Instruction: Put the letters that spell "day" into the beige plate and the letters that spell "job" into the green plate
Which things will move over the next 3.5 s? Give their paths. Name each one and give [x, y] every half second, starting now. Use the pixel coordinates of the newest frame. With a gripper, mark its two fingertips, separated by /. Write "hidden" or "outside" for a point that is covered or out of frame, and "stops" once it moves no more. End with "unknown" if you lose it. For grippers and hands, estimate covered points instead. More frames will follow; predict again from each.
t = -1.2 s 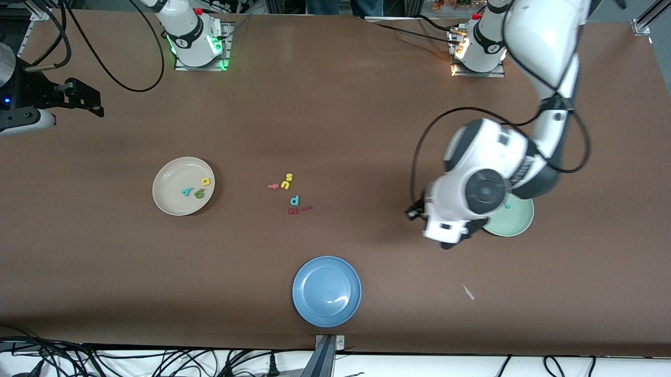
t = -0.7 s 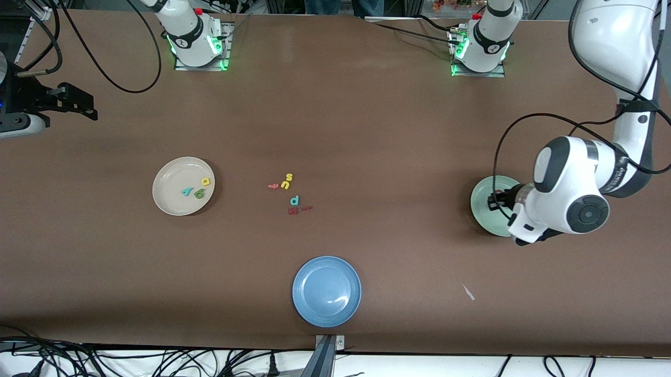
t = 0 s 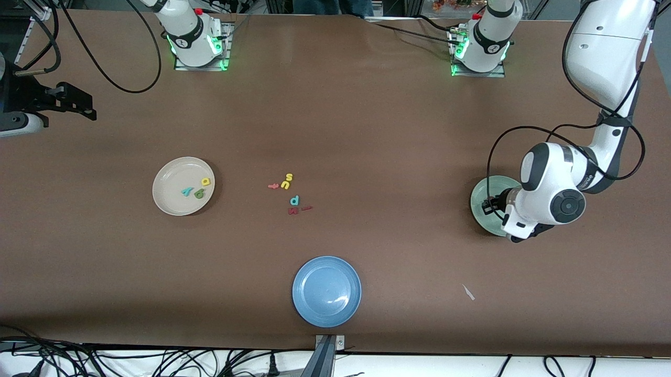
robot's left gripper: [486, 200]/[495, 196] [482, 210]/[501, 200] [518, 209]/[548, 195] [562, 183]/[602, 176] [556, 175]/[597, 171] [557, 173]/[598, 172] stops

